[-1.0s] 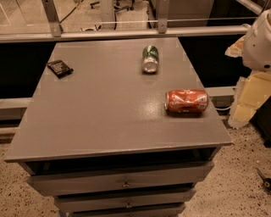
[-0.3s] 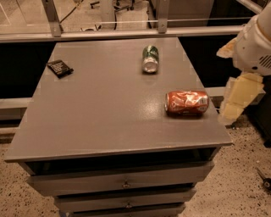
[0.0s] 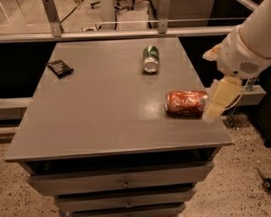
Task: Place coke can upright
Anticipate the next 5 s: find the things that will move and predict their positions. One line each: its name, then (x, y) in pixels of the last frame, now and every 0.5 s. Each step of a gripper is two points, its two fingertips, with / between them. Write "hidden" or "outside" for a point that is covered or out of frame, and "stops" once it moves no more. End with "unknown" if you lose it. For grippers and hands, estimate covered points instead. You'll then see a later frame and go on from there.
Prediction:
red coke can: (187, 102) (187, 101) (187, 102) (187, 100) (186, 97) (185, 90) (184, 85) (181, 83) (182, 83) (180, 86) (181, 89)
robot gripper: (207, 119)/(205, 57) (192, 118)/(188, 63) (185, 121)/(178, 70) (178, 118)/(173, 80) (174, 110)/(171, 87) (174, 102)/(170, 79) (173, 94)/(171, 71) (172, 89)/(174, 65) (173, 86)/(179, 64) (173, 88)/(181, 67) (175, 92)/(182, 71)

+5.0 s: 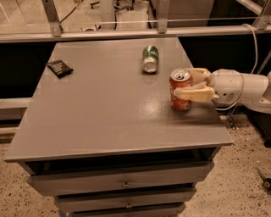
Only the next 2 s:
robot gripper: (175, 92)/(182, 71) (177, 94)/(185, 73) (180, 96)/(187, 75) (197, 106)/(194, 65) (222, 105)/(219, 54)

